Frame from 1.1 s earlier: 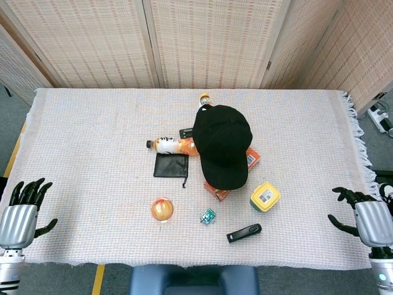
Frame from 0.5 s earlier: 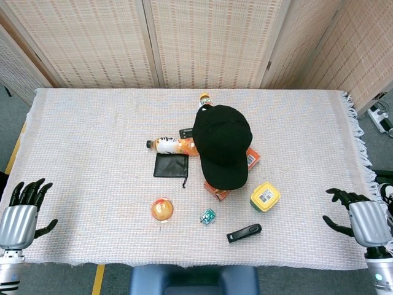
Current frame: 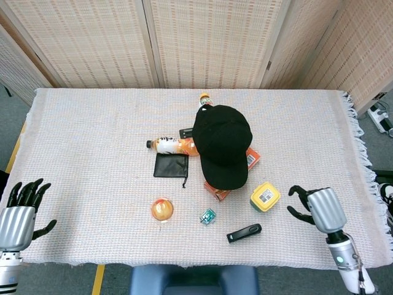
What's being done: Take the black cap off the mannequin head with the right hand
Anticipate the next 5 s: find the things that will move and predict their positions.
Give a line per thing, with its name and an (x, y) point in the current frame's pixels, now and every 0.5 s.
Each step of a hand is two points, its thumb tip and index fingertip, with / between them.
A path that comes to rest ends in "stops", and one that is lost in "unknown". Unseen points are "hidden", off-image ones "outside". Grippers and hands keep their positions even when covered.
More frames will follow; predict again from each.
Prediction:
black cap: (223, 145) (223, 145) (223, 145) (222, 145) (224, 142) (227, 127) (240, 111) (263, 113) (284, 136) (278, 142) (276, 146)
left robot hand: (56, 221)/(50, 184) (53, 221)/(48, 184) (53, 220)/(48, 183) (53, 219)/(48, 182) (55, 219)/(49, 182) (56, 219)/(51, 182) (57, 220)/(53, 183) (61, 221)/(57, 184) (64, 222)/(62, 186) stops
right robot hand: (288, 207)/(290, 195) (253, 199)/(255, 185) (238, 191)/(241, 176) (237, 187)/(240, 172) (248, 179)/(247, 166) (256, 155)/(255, 149) (266, 133)/(265, 128) (285, 129)/(284, 122) (305, 146)/(305, 136) (298, 160)/(299, 151) (278, 175)/(291, 150)

